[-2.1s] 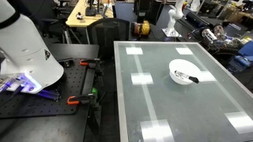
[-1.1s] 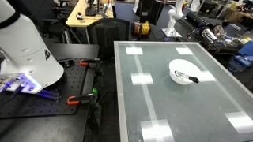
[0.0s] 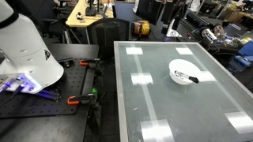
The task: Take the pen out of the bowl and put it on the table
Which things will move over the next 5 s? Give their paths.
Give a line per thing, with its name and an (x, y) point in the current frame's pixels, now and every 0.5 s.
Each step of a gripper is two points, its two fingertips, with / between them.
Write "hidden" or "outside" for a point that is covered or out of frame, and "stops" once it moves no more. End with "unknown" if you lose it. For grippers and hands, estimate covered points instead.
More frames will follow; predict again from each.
gripper: (165, 34)/(174, 29) (171, 42)/(184, 40) (174, 49)/(190, 48) (173, 55)/(190, 54) (173, 57)/(191, 56) (172, 64)/(189, 65) (179, 68)/(193, 69) (181, 70)/(195, 70) (183, 71)/(196, 71) (183, 72)/(196, 72) (181, 75)/(193, 75)

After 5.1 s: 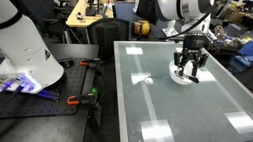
marker pen with black cap: (187, 77) (187, 77) (189, 76) (193, 71) (201, 58) (203, 43) (200, 33) (186, 37) (174, 41) (171, 46) (168, 49)
gripper: (181, 75)/(193, 75) (184, 77)/(191, 77) (187, 77)/(191, 77) (191, 73)/(195, 73) (200, 59)/(205, 59) (207, 41)/(211, 40) (200, 32)/(202, 30) (185, 36)/(186, 35) (175, 43)/(176, 41) (172, 48)/(173, 47) (170, 50)/(170, 49)

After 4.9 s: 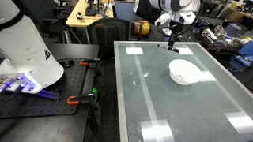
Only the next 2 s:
gripper: (170, 50)/(171, 48) (170, 52)/(171, 48) (179, 50)/(182, 43) (185, 42)/(189, 35) (185, 40)/(189, 33)

